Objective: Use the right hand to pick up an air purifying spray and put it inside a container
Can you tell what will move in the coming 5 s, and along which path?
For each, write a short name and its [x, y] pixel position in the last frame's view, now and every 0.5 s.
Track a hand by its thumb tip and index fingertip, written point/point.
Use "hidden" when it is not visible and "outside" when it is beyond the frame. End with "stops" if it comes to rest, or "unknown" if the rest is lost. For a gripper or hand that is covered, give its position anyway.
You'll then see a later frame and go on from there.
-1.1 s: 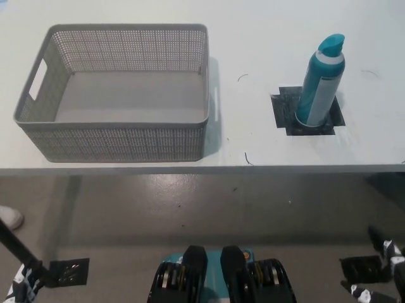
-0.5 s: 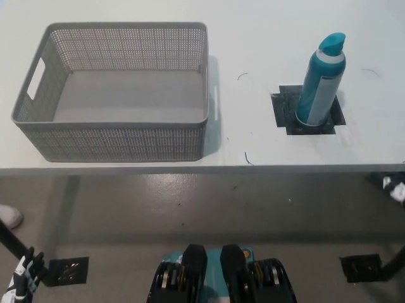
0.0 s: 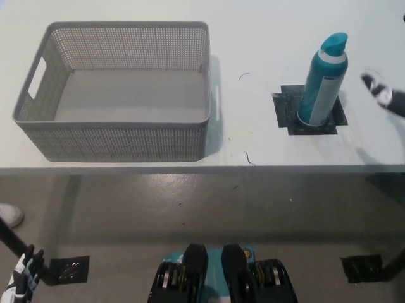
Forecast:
teal aerosol spray can: [321, 83] [321, 83] [321, 83] [321, 83] [321, 83] [325, 79] [331, 54] [299, 9] [212, 0] [144, 35] [124, 89]
left robot hand: [15, 271]/[32, 245] [14, 271]/[30, 245] [13, 271]/[30, 245] [12, 271]/[29, 245] [11, 275]/[28, 247] [13, 274]/[30, 247] [15, 274]/[33, 247] [20, 272]/[37, 246] [34, 266]/[52, 240] [49, 267]/[68, 241] [54, 264]/[73, 239]
right robot hand: [363, 76]/[404, 16] [335, 79]/[368, 12] [319, 94]/[349, 33] [318, 106]/[346, 52] [309, 110]/[337, 66] [304, 99]/[331, 72] [307, 62]/[334, 58] [285, 10]/[314, 10] [195, 0]/[227, 0] [123, 51]/[156, 38] [118, 77]/[145, 53]

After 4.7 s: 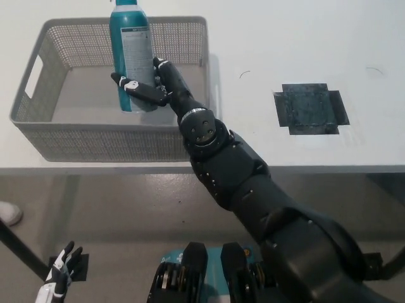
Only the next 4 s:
teal aerosol spray can: [134, 56] [118, 111] [111, 114] [121, 108] [129, 102] [137, 97] [144, 92] [149, 86] [153, 81]
left robot hand: [54, 266]/[73, 242] [54, 263]/[73, 237] [51, 265]/[70, 240] [47, 267]/[66, 242] [39, 278]/[58, 253] [34, 283]/[52, 257] [31, 278]/[49, 252] [25, 279]/[43, 254] [23, 277]/[41, 252]
right robot hand: [112, 75]/[144, 56] [123, 79]/[146, 51] [116, 41]/[136, 7] [141, 3]/[172, 0] [270, 114]/[302, 81] [358, 222]/[389, 172] [347, 284]/[375, 246] [337, 291]/[364, 249] [333, 289]/[360, 247]

